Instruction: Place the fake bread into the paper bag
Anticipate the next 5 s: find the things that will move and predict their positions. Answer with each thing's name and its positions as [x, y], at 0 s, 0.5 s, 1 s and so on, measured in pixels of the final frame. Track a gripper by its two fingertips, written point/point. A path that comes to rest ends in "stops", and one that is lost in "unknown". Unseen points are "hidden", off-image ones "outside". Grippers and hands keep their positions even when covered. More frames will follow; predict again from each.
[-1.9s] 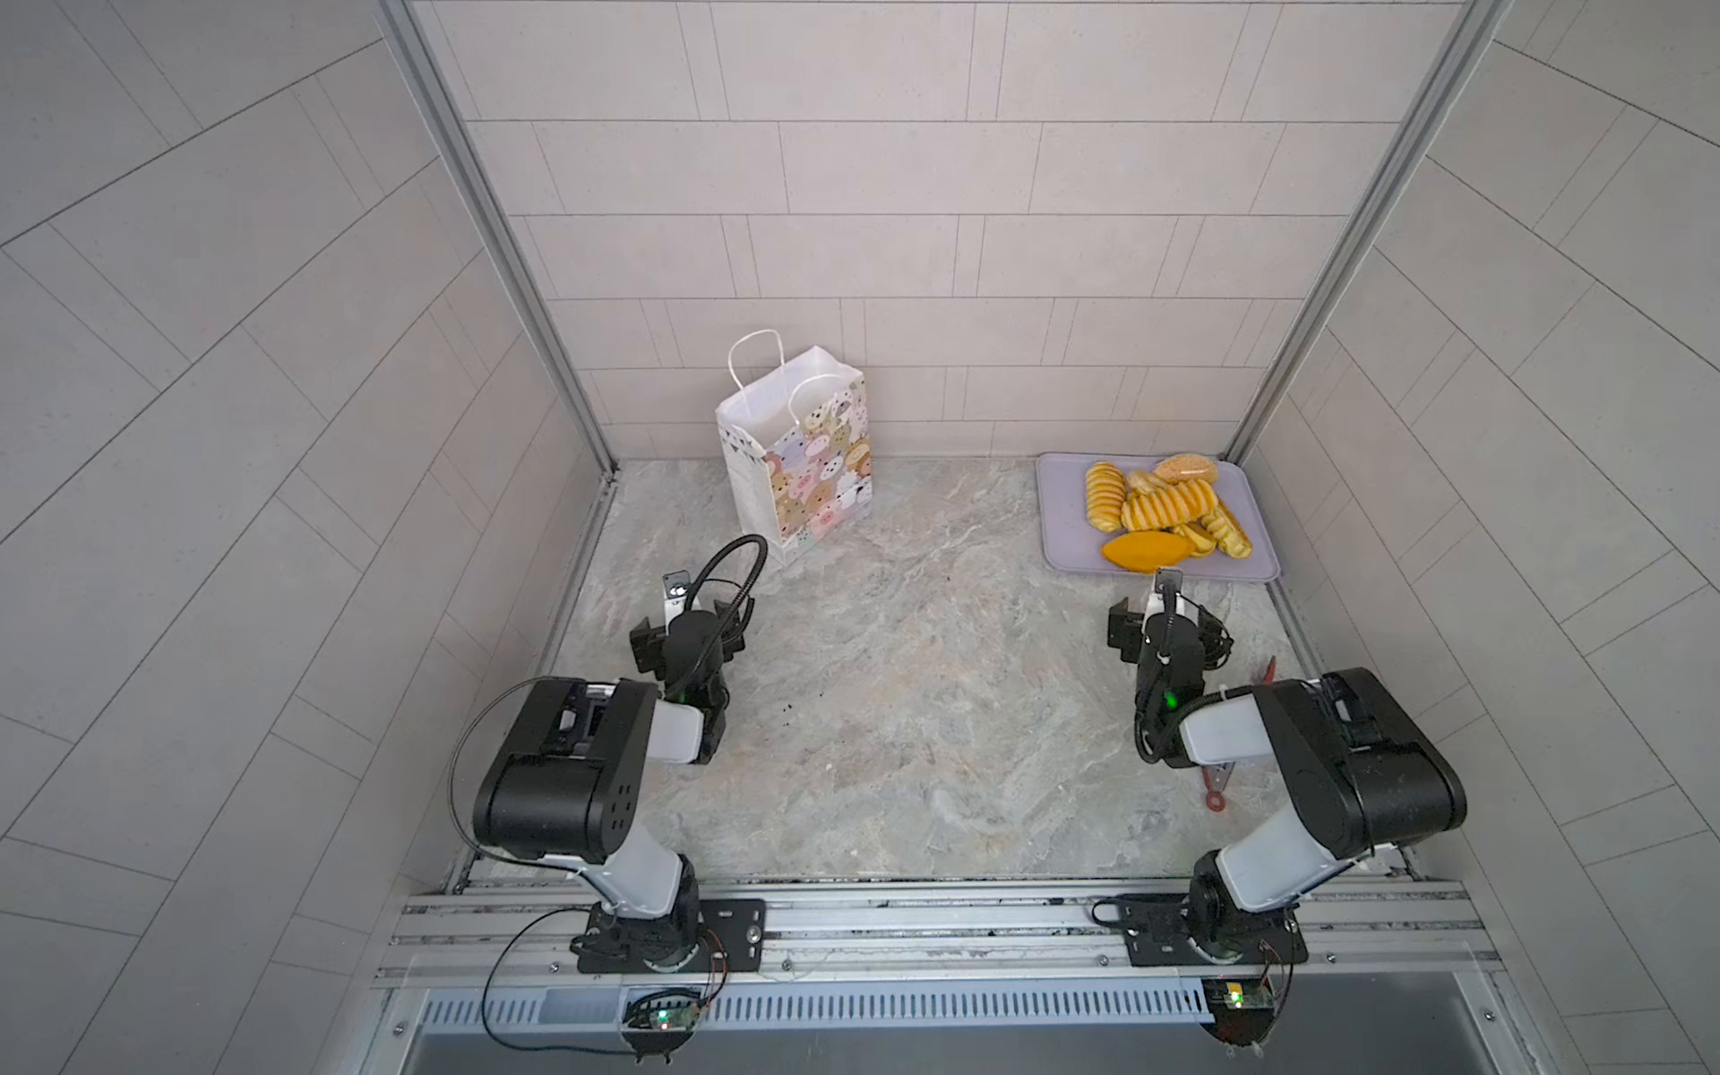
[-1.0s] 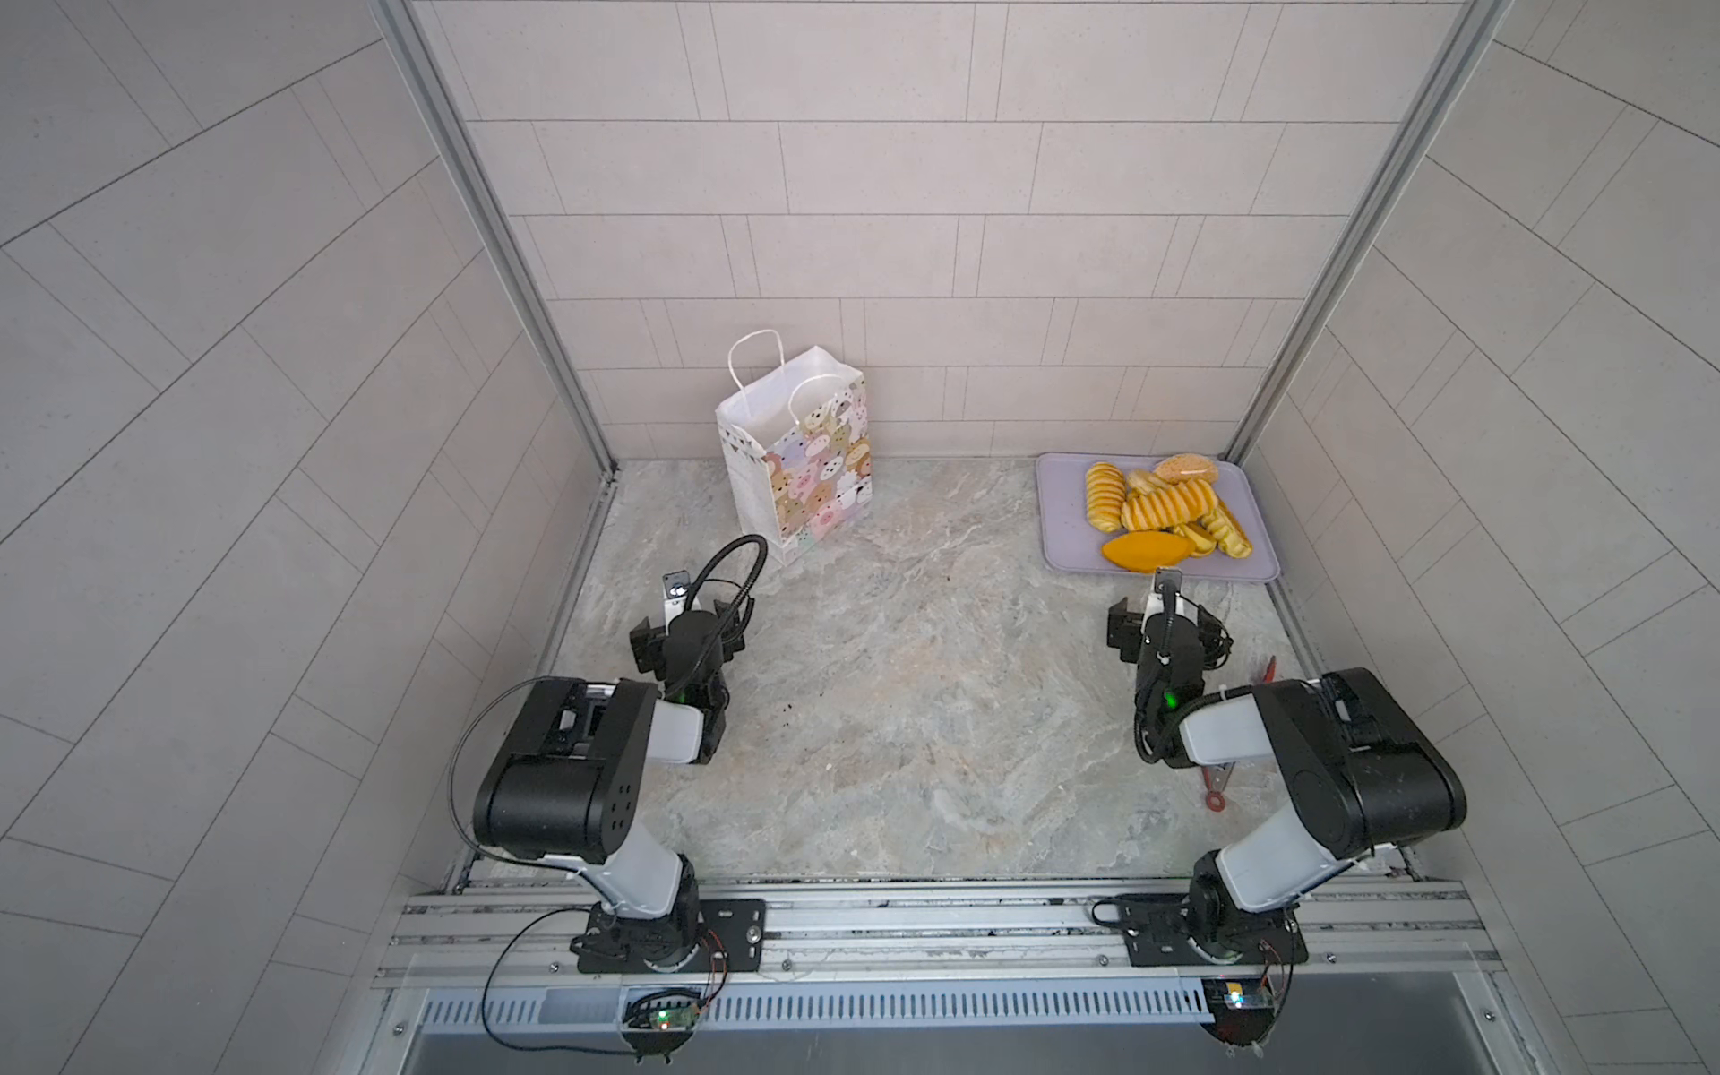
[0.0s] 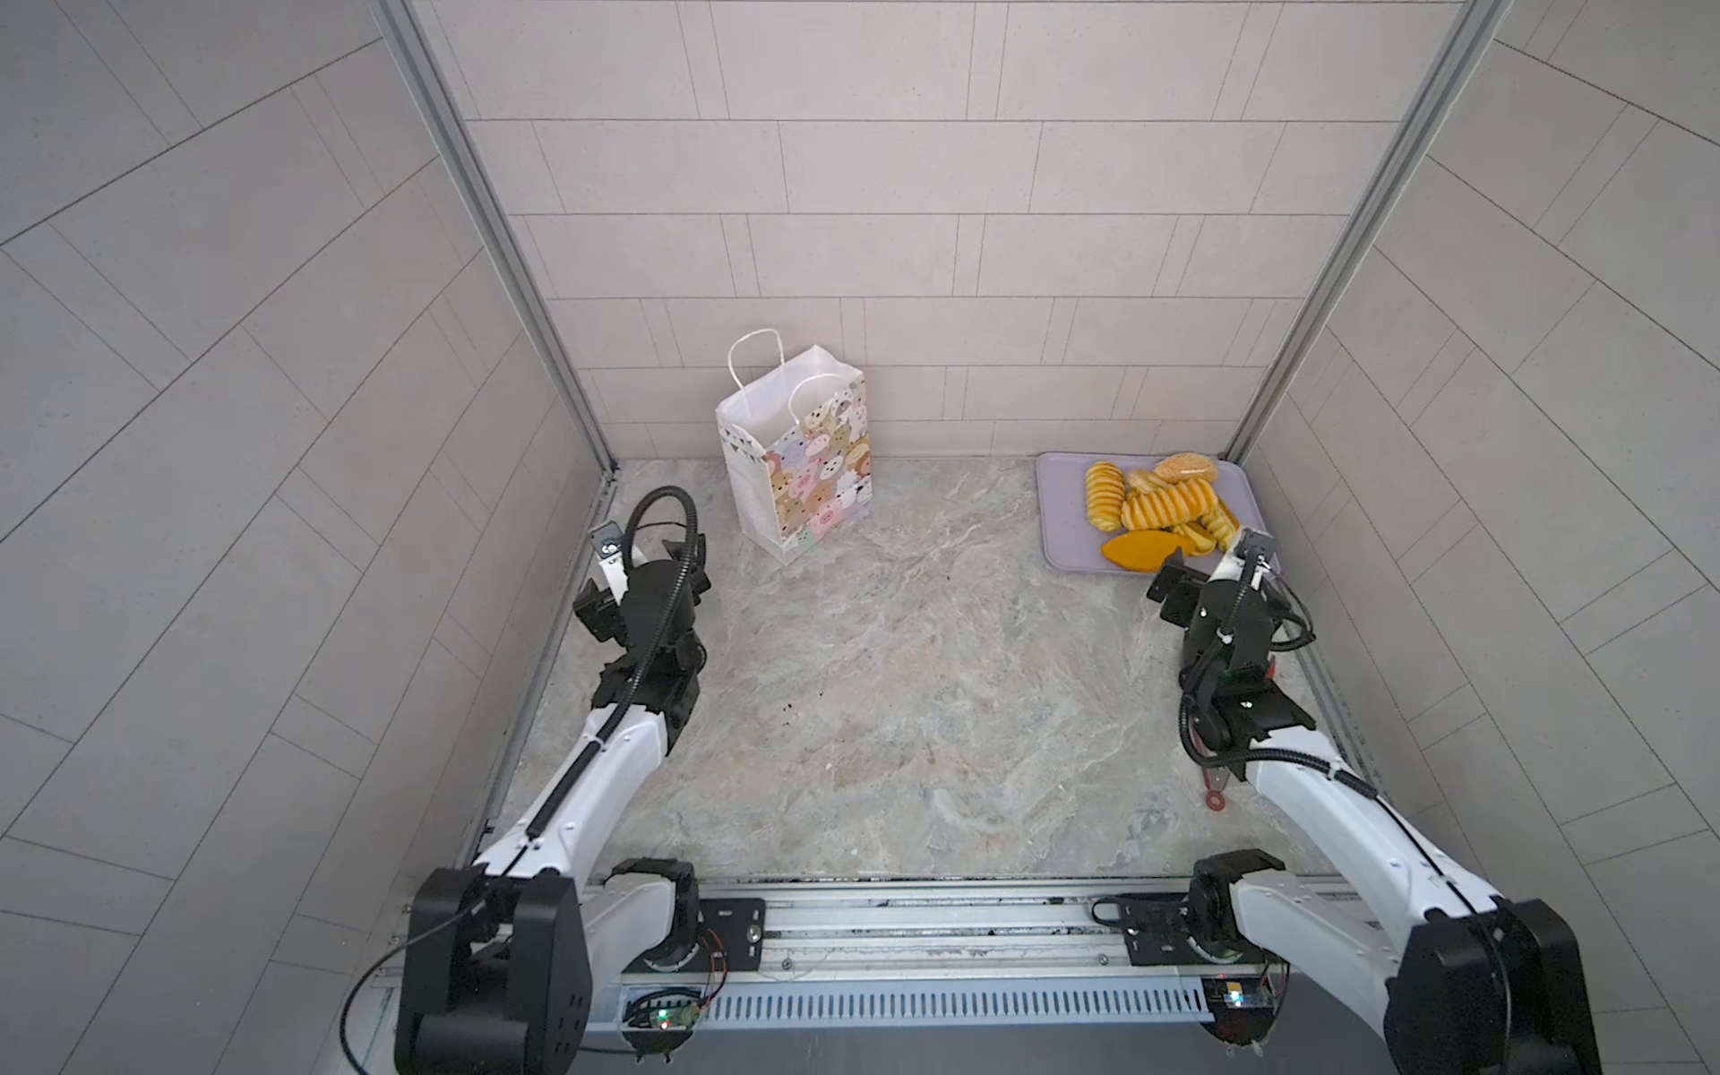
white printed paper bag: [798, 449] [798, 449] [798, 449] [798, 449] [798, 449] [806, 456] [790, 521] [779, 591] [794, 614] [801, 598] [812, 591]
left gripper: [589, 597]/[696, 559] [662, 476]/[699, 514] [719, 382]/[734, 420] [741, 384]/[744, 419] [747, 399]/[749, 414] [745, 413]/[747, 424] [716, 489]/[720, 500] [692, 581]/[698, 591] [716, 601]/[721, 612] [739, 574]/[745, 584] [760, 556]/[772, 578]
right gripper: [1161, 570]/[1266, 597] [1128, 575]/[1157, 541] [1116, 560]/[1150, 532] [1078, 541]/[1120, 525] [1070, 543]/[1113, 524] [1067, 538]/[1108, 522] [1083, 537]/[1120, 520] [1087, 550]/[1119, 528] [1076, 564]/[1101, 536] [1066, 567]/[1089, 536] [1059, 567]/[1076, 533]

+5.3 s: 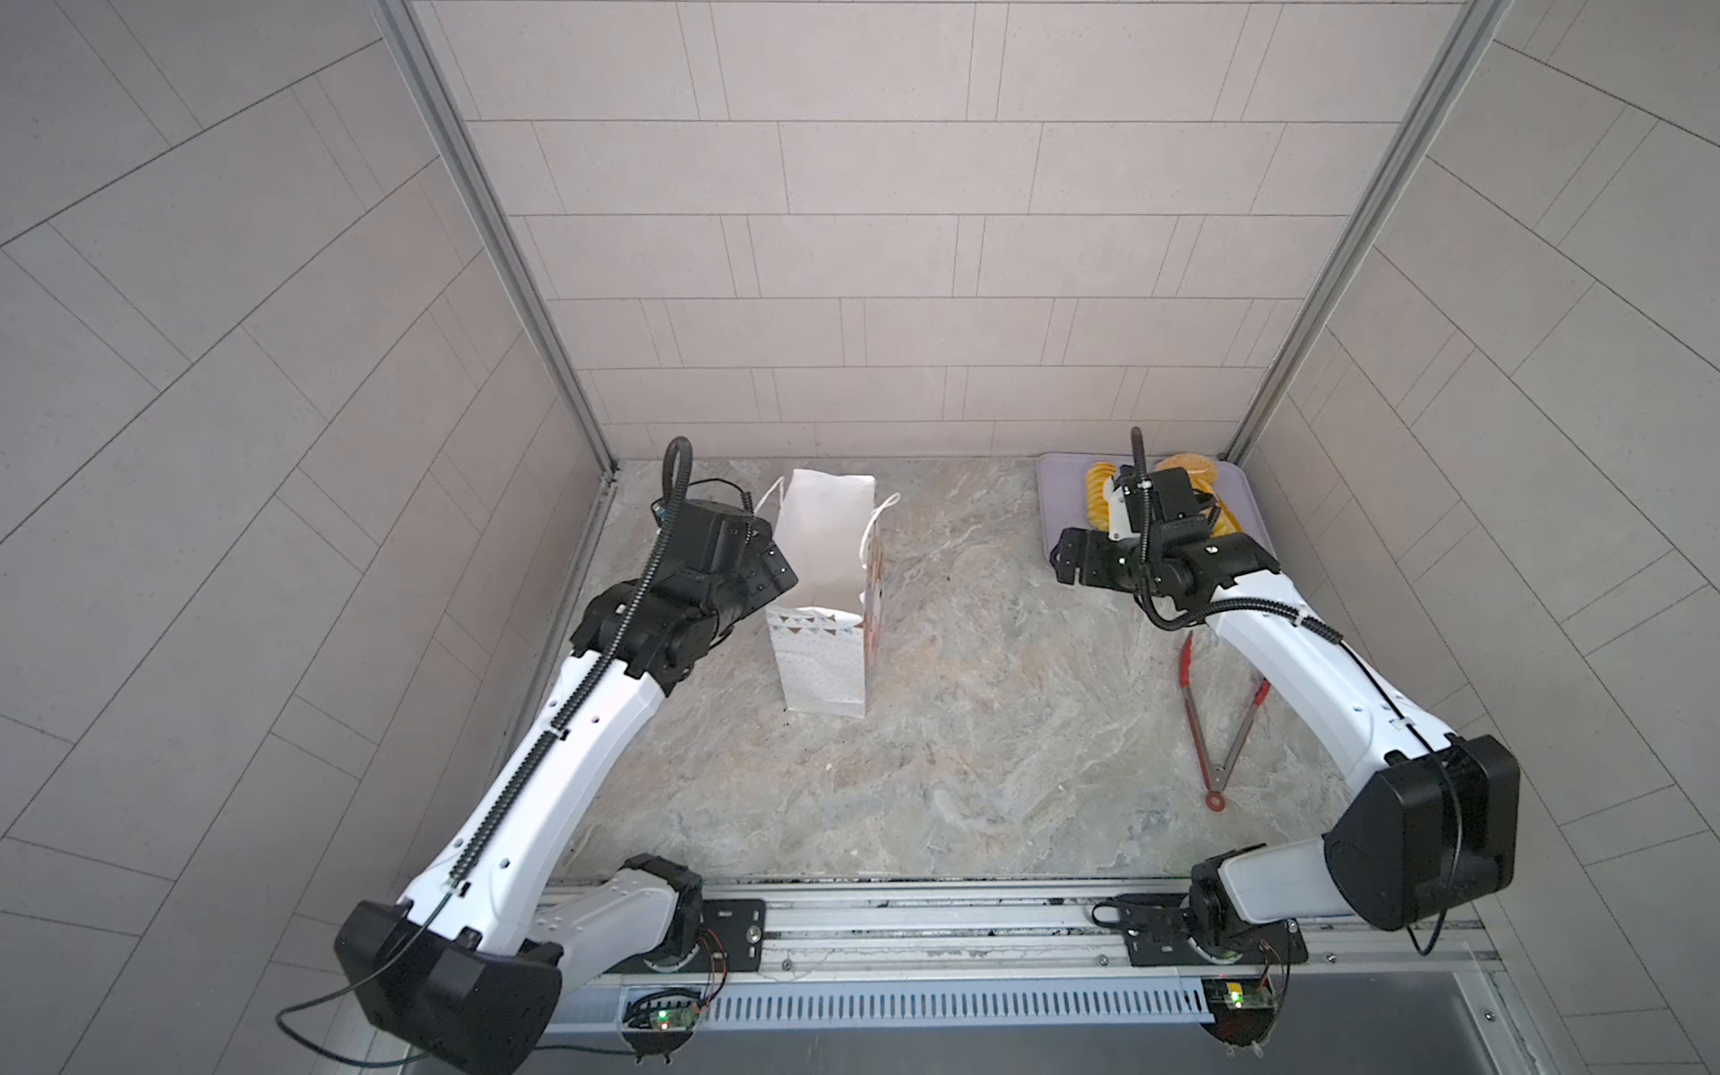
lavender tray: [1156, 516] [1156, 516] [1156, 516] [1156, 516] [1157, 516] [1156, 517] [1140, 531] [1108, 580] [1074, 617] [1061, 622] [1056, 621]
red tongs: [1220, 720] [1220, 720] [1220, 720] hidden [1220, 720] [1220, 720] [1220, 720] [1220, 731] [1218, 766] stops
large striped bread loaf: [1166, 505] hidden hidden [1166, 505] [1167, 505] [1167, 506] [1148, 520] [1114, 572] [1081, 613] [1069, 619] [1064, 618]
ridged bread roll: [1105, 494] hidden hidden hidden hidden hidden [1078, 524] [1052, 563] [1022, 594] [1010, 598] [1005, 597]
flat orange oval bread: hidden hidden [1148, 551] [1148, 551] [1148, 551] [1145, 553] [1130, 571] [1095, 627] [1058, 668] [1045, 671] [1040, 669]
tan bread bun: [1185, 468] [1185, 468] [1185, 468] [1185, 468] [1185, 468] [1182, 469] [1161, 483] [1127, 524] [1110, 558] stops
long twisted bread: [1223, 527] hidden hidden [1223, 527] [1223, 527] [1221, 527] [1200, 532] [1167, 574] [1142, 613] [1134, 627] [1131, 632]
small pale striped bread: hidden hidden hidden hidden hidden [1148, 488] [1129, 502] [1095, 549] [1071, 583] [1061, 587] [1056, 586]
left gripper: [774, 548]/[793, 580] [696, 506]/[727, 547] [650, 496]/[687, 534] [669, 529]/[703, 555] [676, 536]/[712, 559] [677, 539]/[715, 560] [677, 540]/[715, 562] [677, 549]/[717, 568] stops
right gripper: [1053, 567]/[1067, 532] [1047, 536]/[1061, 503] [1036, 517]/[1048, 485] [1025, 525]/[1033, 494] [1029, 534]/[1038, 511] [1027, 544]/[1038, 532] [1008, 571]/[1020, 562] [980, 639]/[994, 630] [945, 670]/[957, 660] [921, 659]/[935, 636] [958, 639]/[973, 605]

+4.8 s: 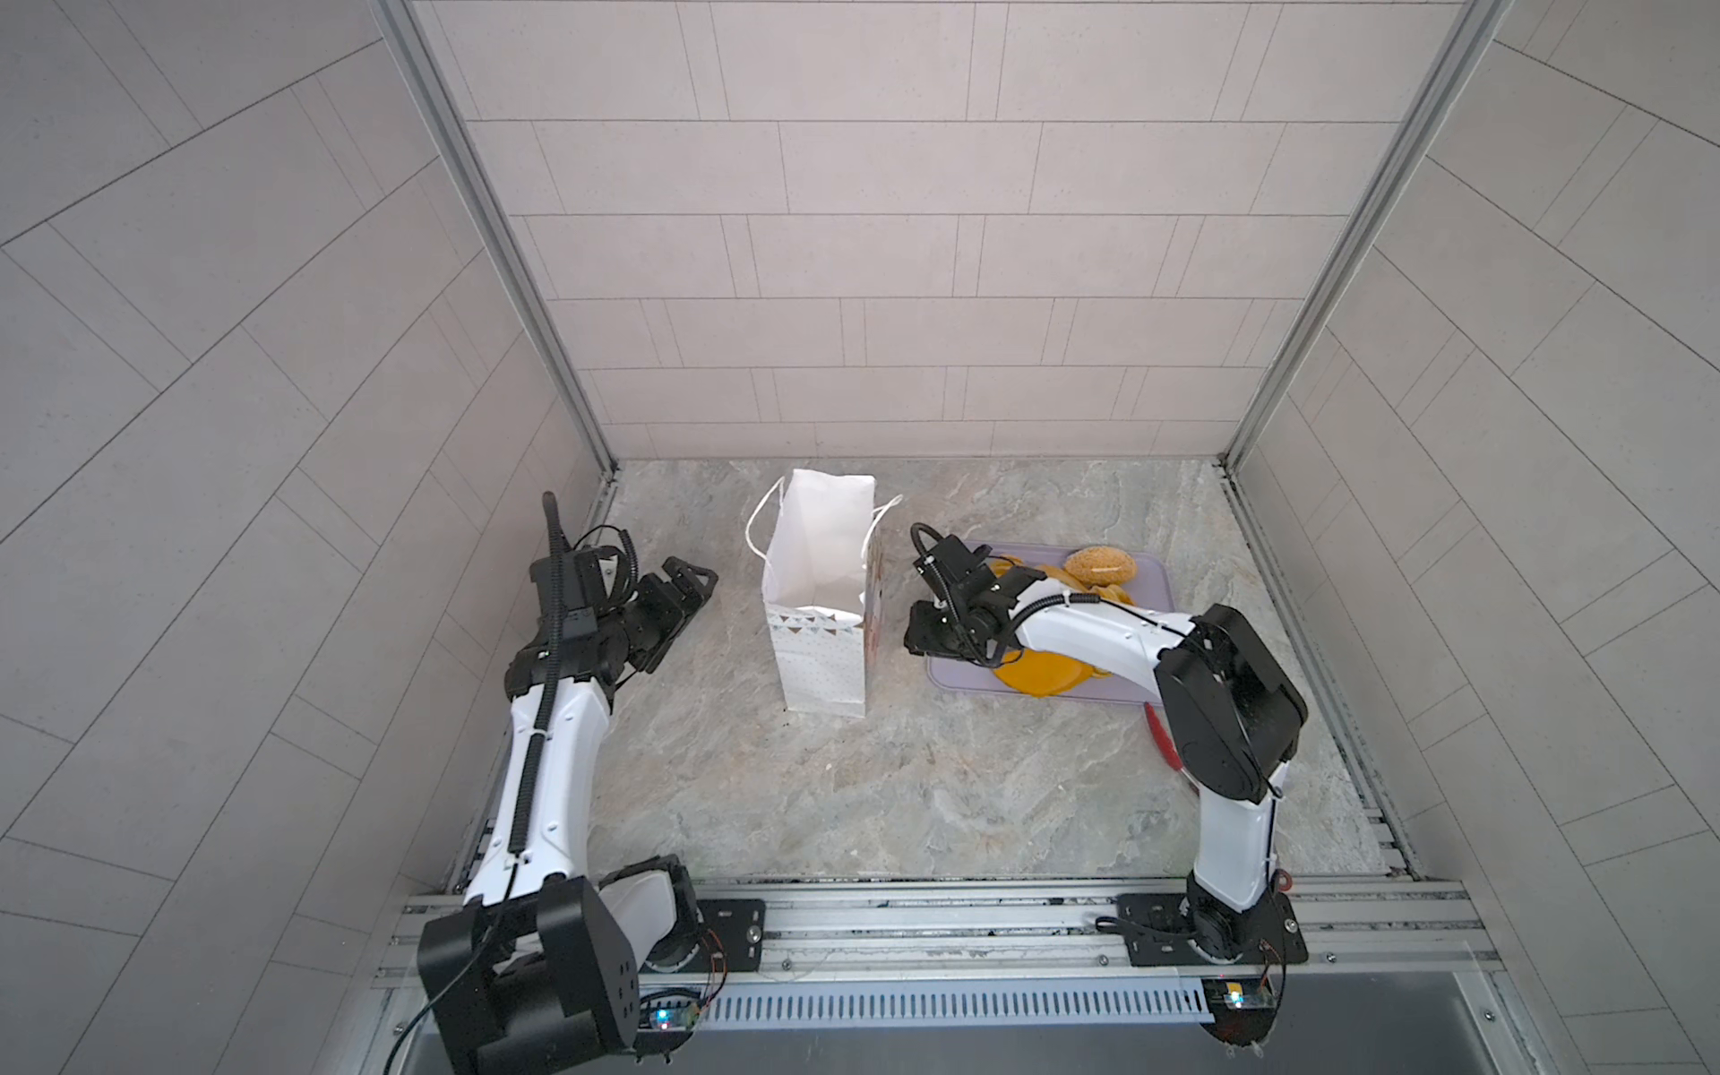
red tongs: [1217, 774] [1217, 774] [1217, 774] [1217, 774] [1217, 774] [1226, 770] [1253, 761] [1254, 721] [1228, 672] [1217, 653] [1217, 653]
right gripper: [908, 648]/[924, 615] [1032, 626]/[1045, 589] [1148, 728]/[1166, 691] [1174, 721]/[1202, 704] [1201, 714]/[1237, 718] [1228, 721]/[1251, 729] [1265, 719]/[1279, 727] [1280, 693]/[1293, 701] [1240, 626]/[1267, 644] [1220, 601]/[1259, 609] [1234, 626]/[1268, 594]

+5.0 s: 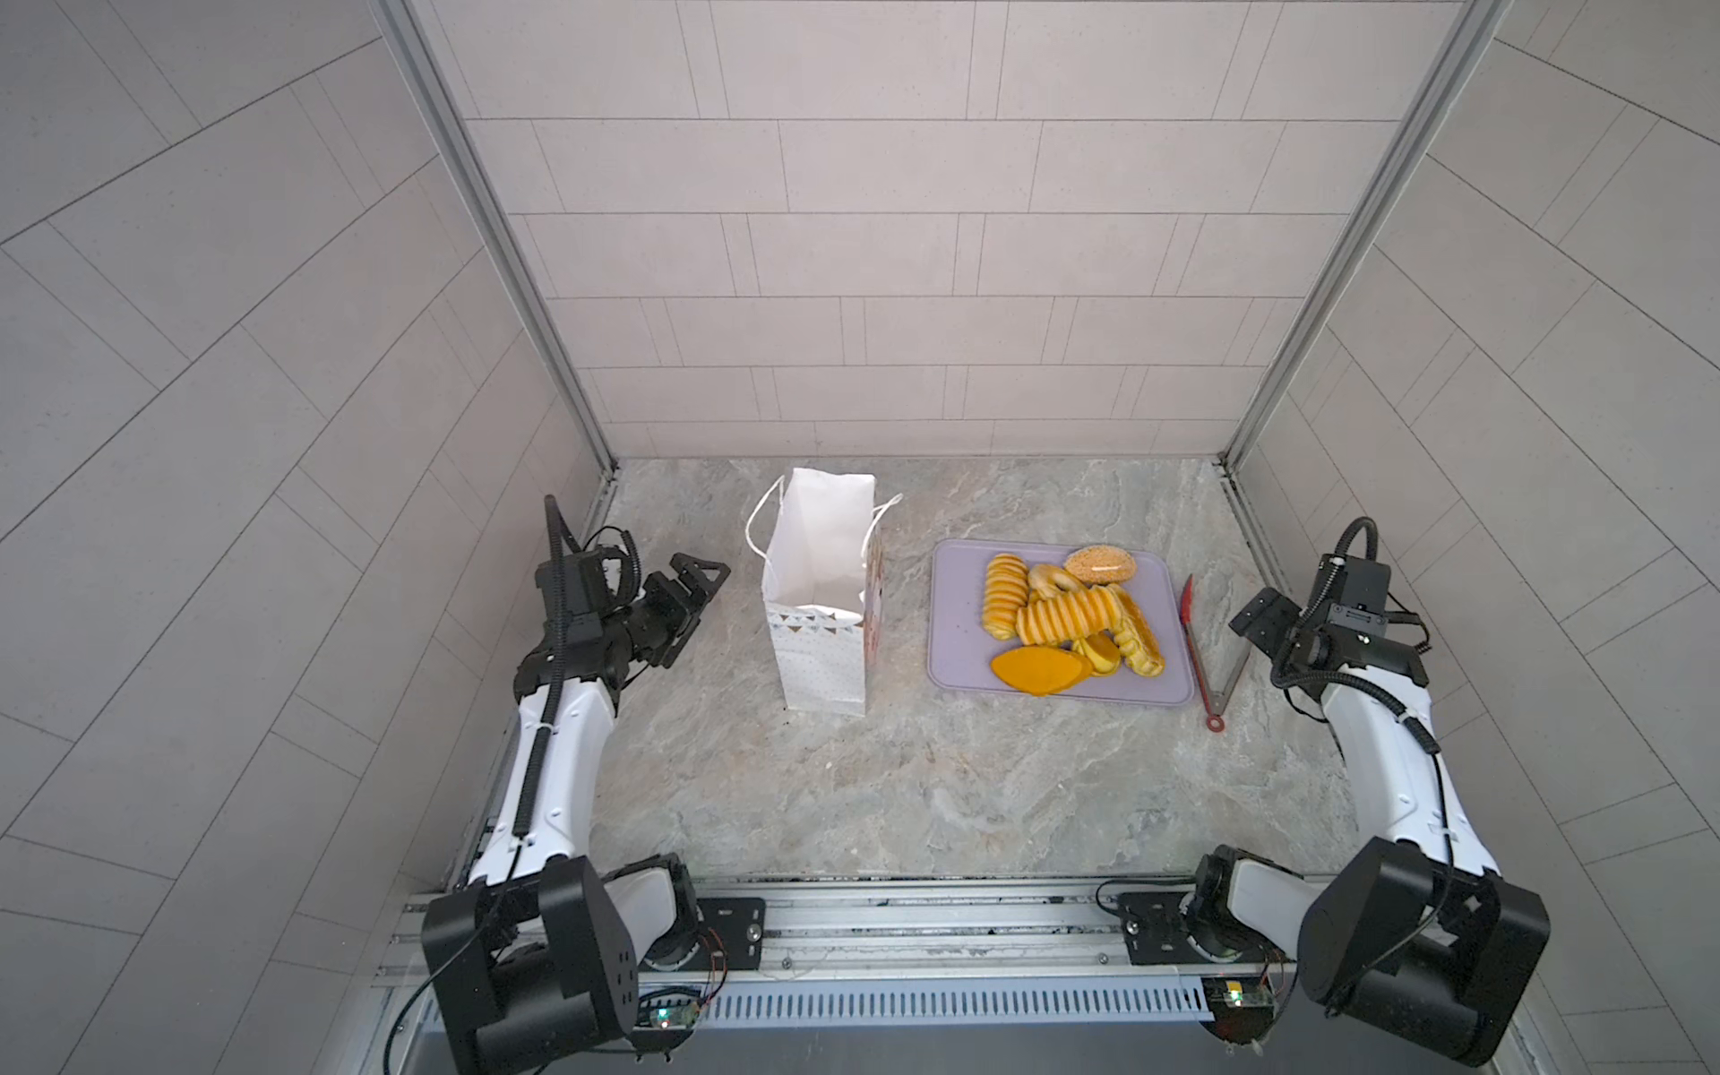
red tongs: [1217, 653] [1217, 653] [1217, 653] [1217, 653] [1219, 648] [1226, 638] [1224, 627] [1220, 624] [1228, 631] [1224, 602] [1220, 570]
right gripper: [1234, 626]/[1268, 594] [1191, 661]/[1263, 696] [1196, 661]/[1263, 693] [1193, 655]/[1259, 687] [1192, 651]/[1252, 680] [1200, 642]/[1249, 665] [1199, 630]/[1242, 651] [1199, 624]/[1239, 645] [1206, 634]/[1241, 653] [1204, 612]/[1240, 617] [1201, 589]/[1239, 578]

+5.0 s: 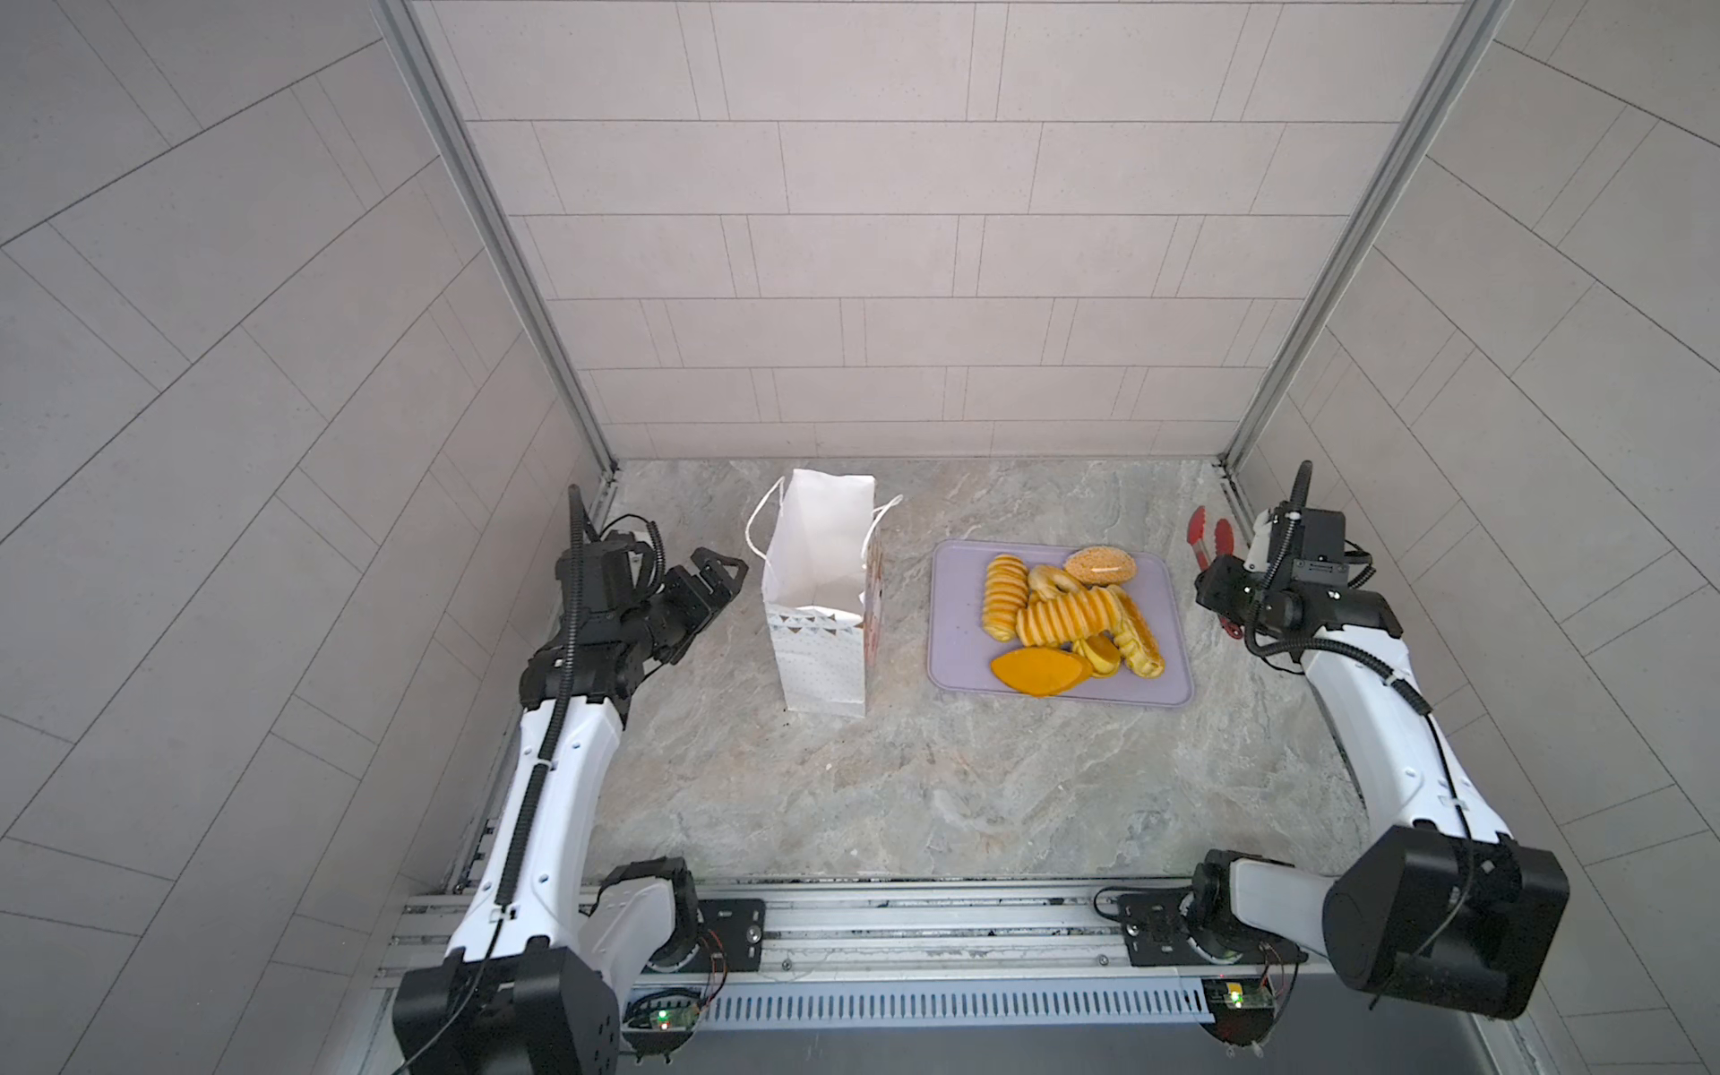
red tongs: [1220, 570] [1154, 554] [1121, 575] [1145, 602] [1161, 618] [1159, 638] [1149, 642] [1138, 640] [1133, 641] [1134, 635] [1142, 612]
large striped bread loaf: [1064, 618] [1064, 618] [1064, 618] [1064, 618] [1064, 618] [1064, 618] [1064, 618] [1064, 618] [1063, 618] [1064, 612] [1069, 582]
left gripper: [701, 551]/[747, 567] [702, 546]/[747, 562] [704, 546]/[747, 564] [701, 540]/[752, 556] [750, 548]/[790, 570] [769, 546]/[798, 572] [771, 546]/[795, 570] stops
right gripper: [1201, 589]/[1239, 578] [1144, 576]/[1176, 559] [1115, 599]/[1148, 583] [1137, 623]/[1169, 605] [1153, 634]/[1182, 615] [1148, 654]/[1181, 633] [1138, 658]/[1170, 637] [1127, 656]/[1159, 635] [1123, 654]/[1151, 636] [1127, 647]/[1150, 632] [1136, 627]/[1157, 613]

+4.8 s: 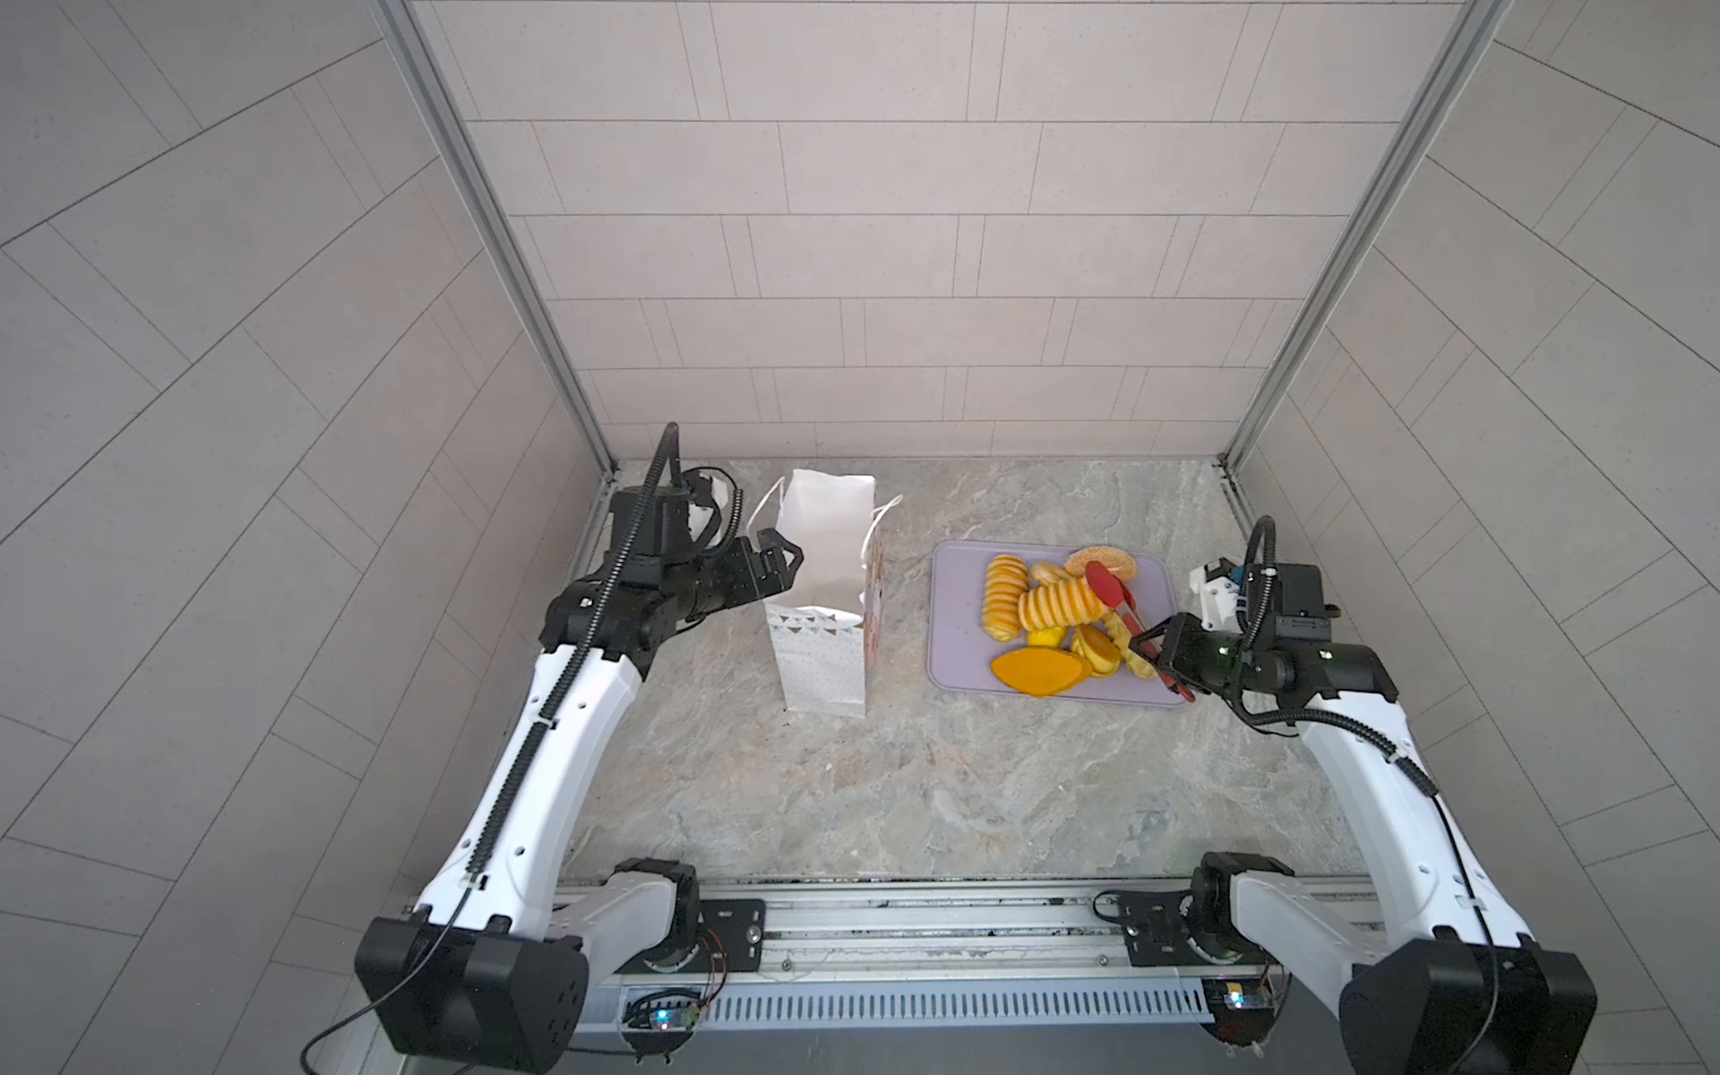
red tongs: [1137, 629] [1149, 586] [1151, 540] [1090, 501] [1008, 477] [943, 477] [915, 501] [907, 512] [901, 503] [900, 490] [992, 451]
large striped bread loaf: [1067, 602] [1071, 551] [1066, 499] [999, 461] [911, 445] [862, 464] [852, 500] [853, 512] [844, 545] [832, 601] [833, 602]
right gripper: [1131, 642]/[1153, 629] [1142, 603]/[1163, 590] [1145, 562]/[1166, 549] [1089, 526]/[1111, 515] [1010, 506]/[1032, 493] [954, 515]/[976, 498] [930, 538]/[950, 519] [919, 546]/[939, 525] [909, 541]/[935, 519] [905, 533]/[938, 508] [994, 494]/[1035, 476]

